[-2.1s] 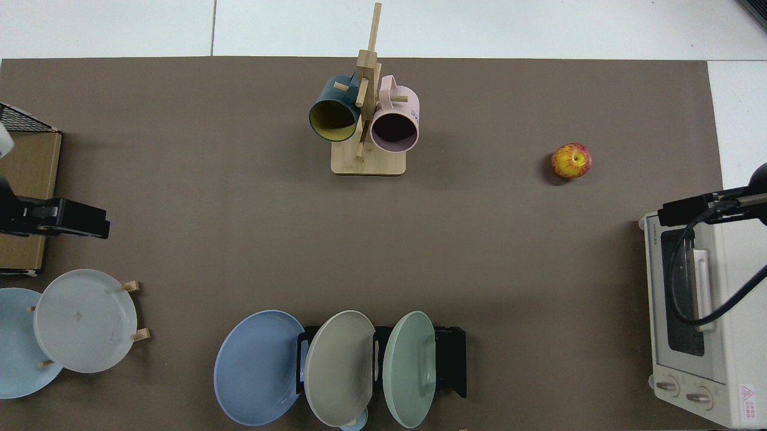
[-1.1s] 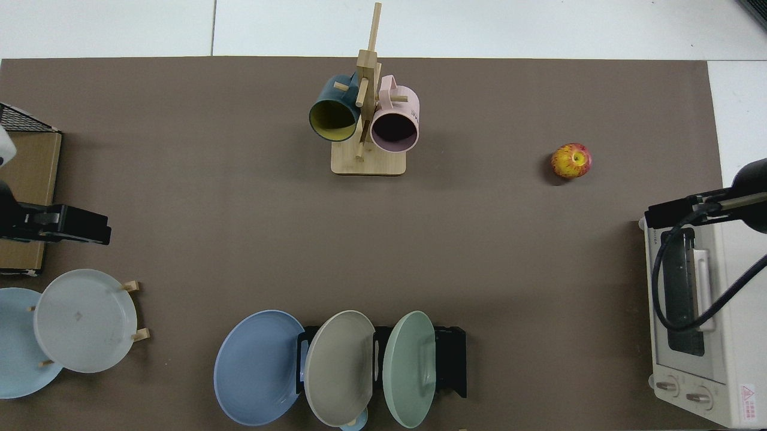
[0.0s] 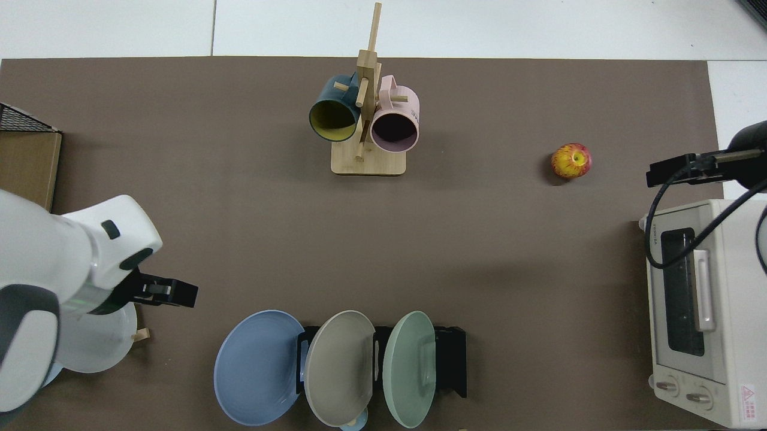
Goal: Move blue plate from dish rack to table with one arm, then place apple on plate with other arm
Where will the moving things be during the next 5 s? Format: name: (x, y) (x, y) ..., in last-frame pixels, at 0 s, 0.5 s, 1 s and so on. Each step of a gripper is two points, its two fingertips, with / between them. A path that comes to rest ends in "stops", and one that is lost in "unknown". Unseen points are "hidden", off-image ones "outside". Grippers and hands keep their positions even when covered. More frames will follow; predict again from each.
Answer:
blue plate: (260, 368) (260, 368) (260, 368) (262, 368) (255, 372) (241, 365) (239, 323) (268, 268) (302, 244) (330, 239) (356, 240)
red and yellow apple: (570, 160) (570, 160) (570, 160) (570, 160) (570, 160) (570, 160) (570, 160) (570, 160) (574, 160) (581, 168) (589, 188)
robot's left gripper: (186, 299)/(124, 292) (234, 351)/(180, 343) (251, 366)/(206, 360) (241, 366)/(224, 364) (224, 373)/(218, 373) (206, 374)/(200, 374) (195, 326)/(189, 325) (225, 277)/(220, 278) (270, 246)/(266, 247) (300, 241)/(297, 242) (327, 246)/(322, 247)
robot's right gripper: (717, 176)/(653, 180) (666, 148)/(610, 152) (627, 140)/(578, 143) (616, 151)/(571, 154) (608, 159)/(567, 161) (595, 158)/(555, 159) (590, 161)/(551, 163) (583, 163)/(551, 165) (584, 163)/(551, 165) (602, 163)/(565, 167) (604, 191)/(564, 194)

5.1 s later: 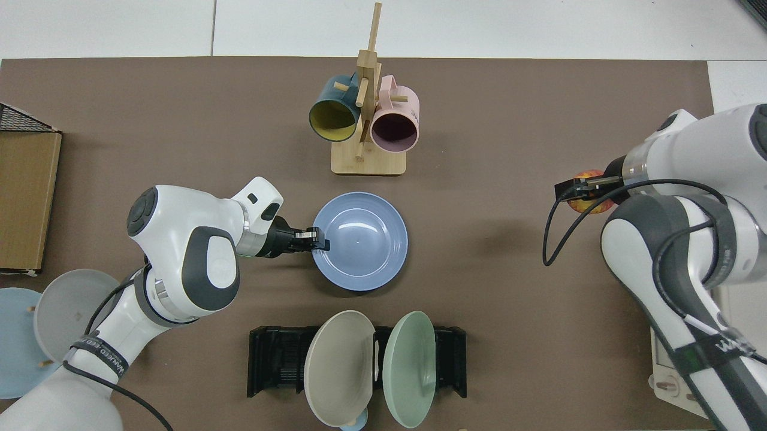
red and yellow apple: (590, 192) (539, 218) (496, 232) (446, 243) (417, 249) hidden hidden hidden hidden (364, 254) (364, 254)
robot's left gripper: (329, 246)/(321, 247) (337, 243)/(306, 248) (297, 236)/(255, 235) (203, 229)/(144, 228) (155, 241)/(89, 235) (154, 230)/(87, 223) (156, 235)/(90, 226) (151, 234)/(84, 226) (146, 233)/(79, 226) stops
robot's right gripper: (603, 194)/(564, 197) (555, 224)/(514, 222) (521, 237)/(480, 231) (467, 249)/(428, 240) (418, 258)/(380, 246) (400, 256)/(365, 245) (389, 260)/(356, 249) (382, 259)/(349, 246) (388, 258)/(346, 242) (455, 216)/(405, 201) (553, 192)/(499, 187)

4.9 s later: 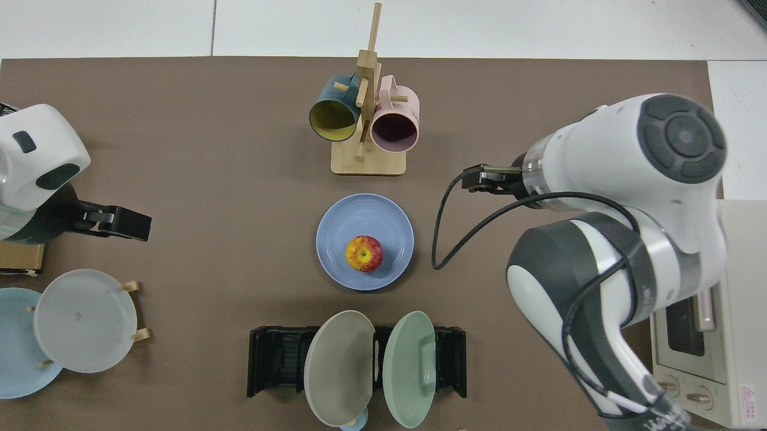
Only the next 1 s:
robot's right gripper: (532, 194)/(478, 187) (634, 193)/(576, 193) (685, 199)/(623, 203)

